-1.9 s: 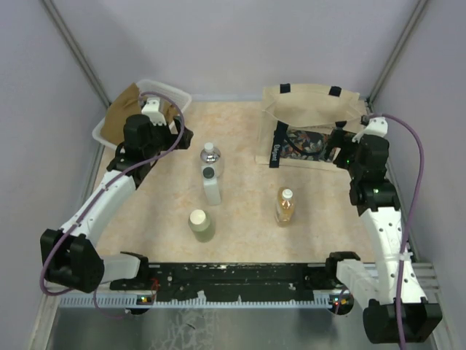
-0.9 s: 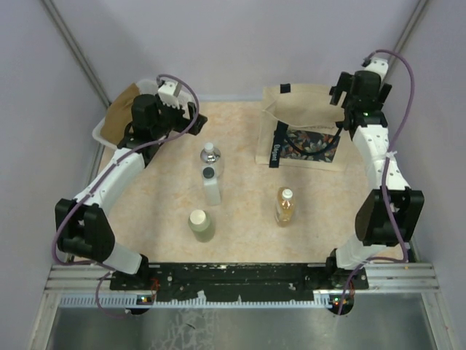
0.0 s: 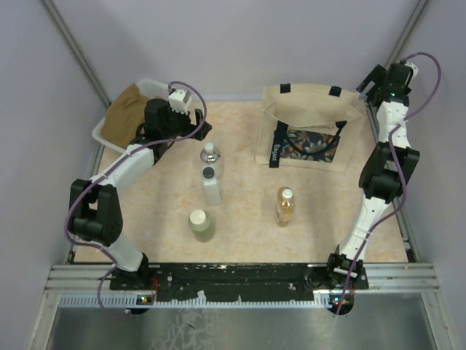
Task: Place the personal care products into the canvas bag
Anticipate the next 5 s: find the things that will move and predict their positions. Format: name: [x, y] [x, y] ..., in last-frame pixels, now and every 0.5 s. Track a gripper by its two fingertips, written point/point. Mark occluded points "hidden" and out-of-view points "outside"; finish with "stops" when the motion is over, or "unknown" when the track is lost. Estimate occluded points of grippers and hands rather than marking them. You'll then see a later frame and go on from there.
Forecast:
canvas tote bag: [310, 127] [307, 129] [289, 137] [272, 141] [266, 143] stops
robot's left gripper: [192, 121]/[212, 127] [192, 120]/[212, 127] [190, 118]/[210, 125] [189, 117]/[209, 124] [189, 113]/[209, 121] [189, 114]/[209, 122] [186, 122]/[206, 128] [193, 141]/[212, 146] [200, 153]/[219, 157] stops
robot's right gripper: [361, 88]/[380, 103] [340, 92]/[360, 104] [318, 110]/[338, 121] [280, 110]/[302, 117] [293, 106]/[318, 109] [307, 95]/[334, 99] [319, 91]/[349, 96] [326, 97]/[357, 103] [327, 106]/[359, 112] [328, 109]/[360, 115] [329, 110]/[361, 115]

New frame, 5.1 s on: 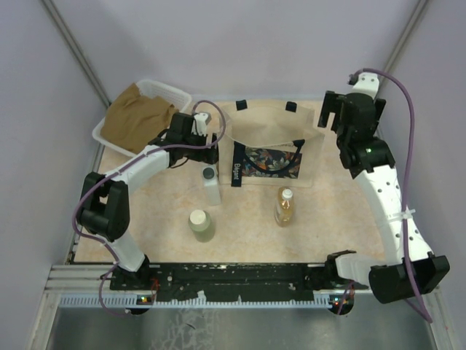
silver bottle with white cap: [209, 160] [209, 160] [209, 160] [209, 160] [201, 146] [191, 131] [197, 109] [216, 107] [241, 112] [259, 124] [257, 140]
robot's left gripper: [200, 153]/[220, 159] [203, 153]/[220, 158] [203, 153]/[220, 158] [200, 153]/[217, 158] [186, 150]/[204, 155] [182, 120]/[202, 125] [187, 94]/[207, 101] [213, 89]/[228, 101] [237, 90]/[250, 100] [260, 106]/[272, 117] [252, 126]/[265, 136]
robot's right gripper: [330, 112]/[362, 117] [335, 115]/[368, 121] [335, 117]/[368, 123] [335, 125]/[367, 131] [336, 130]/[368, 136] [334, 132]/[367, 138] [332, 135]/[363, 140] [331, 135]/[363, 141] [329, 135]/[360, 140] [328, 135]/[359, 140] [327, 138]/[358, 142]

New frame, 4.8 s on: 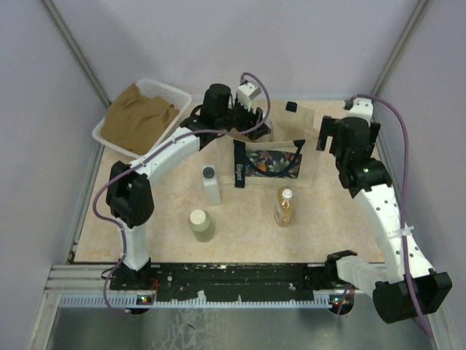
silver bottle with white cap: [263, 134] [244, 151] stops
amber liquid bottle: [285, 207] [285, 207] [285, 207] [285, 207] [285, 207] [285, 207] [285, 207] [285, 207] [284, 207] [270, 190] [259, 149]
robot's left gripper: [258, 119]/[270, 130] [247, 123]/[247, 123] [238, 122]/[251, 129] [212, 94]/[236, 108] [195, 126]/[220, 136] [191, 134]/[216, 144] [192, 136]/[217, 146] [191, 138]/[215, 148] [191, 141]/[215, 151] stops
robot's right gripper: [328, 136]/[359, 140] [327, 139]/[357, 143] [325, 141]/[356, 145] [321, 144]/[351, 147] [319, 151]/[350, 156] [288, 168]/[318, 166] [281, 191]/[310, 189] [275, 198]/[303, 195] [277, 197]/[291, 195] [269, 186]/[284, 183] [250, 127]/[266, 121]

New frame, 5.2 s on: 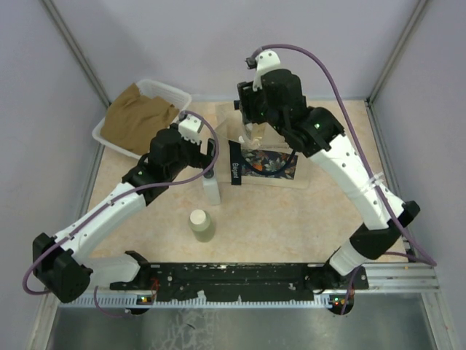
amber liquid bottle: [254, 127] [273, 119] [283, 136] hidden hidden [301, 155] hidden [301, 155] [301, 155] [301, 155] hidden
white bottle with dark cap: [211, 187] [211, 187] [211, 187] [211, 187] [211, 187] [211, 187] [211, 187] [212, 187] [216, 189] [231, 182] [265, 168]
robot's left gripper: [194, 142]/[218, 152] [198, 143]/[221, 154] [199, 143]/[222, 154] [201, 144]/[224, 154] [202, 145]/[225, 156] [186, 142]/[210, 150] [153, 135]/[179, 136] [152, 133]/[178, 134] [153, 133]/[179, 134] [169, 127]/[192, 130] [212, 112]/[231, 120]
robot's right gripper: [243, 105]/[260, 99] [269, 84]/[285, 82] [276, 131]/[290, 128] [291, 143]/[304, 141] [286, 136]/[312, 133] [257, 127]/[286, 119] [217, 163]/[244, 150] [200, 182]/[224, 169] [203, 182]/[214, 177] [221, 181]/[233, 175] [268, 162]/[283, 158]

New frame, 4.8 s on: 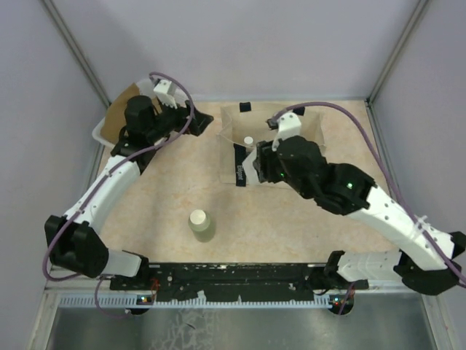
canvas tote bag: [271, 146] [271, 146] [270, 145] [260, 148] [251, 150] [248, 152] stops
silver bottle with white cap: [248, 153] [248, 153] [247, 153] [239, 156] [232, 159] [227, 161] stops
white bottle with dark cap: [256, 167] [278, 170] [284, 170] hidden hidden hidden hidden hidden hidden [268, 160] [268, 160]
robot's left gripper: [193, 112]/[213, 118] [225, 116]/[245, 125] [223, 125]/[228, 127] [221, 128]/[221, 128] [202, 137]/[202, 137] [197, 140]/[197, 140] [197, 140]/[197, 140] [197, 139]/[197, 139] [194, 139]/[194, 139] [195, 136]/[195, 136] [196, 135]/[196, 135]
robot's right gripper: [255, 161]/[270, 156] [276, 166]/[291, 162] [280, 166]/[295, 162] [274, 149]/[290, 144] [249, 119]/[263, 114] [251, 147]/[264, 142] [262, 153]/[274, 151] [257, 156]/[279, 152] [241, 142]/[270, 133] [219, 208]/[244, 188] [194, 232]/[211, 208]

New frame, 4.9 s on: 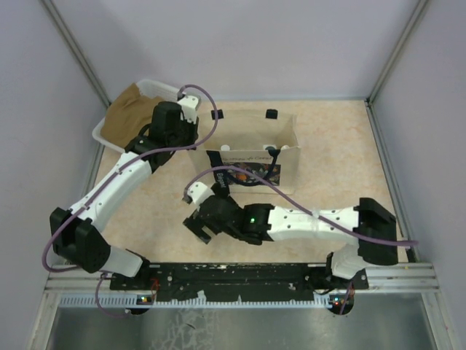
green bottle with cream cap: [202, 226] [202, 226] hidden hidden hidden [227, 121] [227, 133] [228, 134] hidden hidden hidden
robot's right gripper: [198, 226]/[216, 203] [189, 236]/[203, 212] [189, 230]/[200, 214] [238, 199]/[256, 186] [261, 129]/[284, 123] [217, 111]/[236, 102] [216, 128]/[234, 120] [215, 121]/[233, 115] [242, 128]/[262, 122] [248, 144]/[266, 139] [247, 148]/[272, 140]

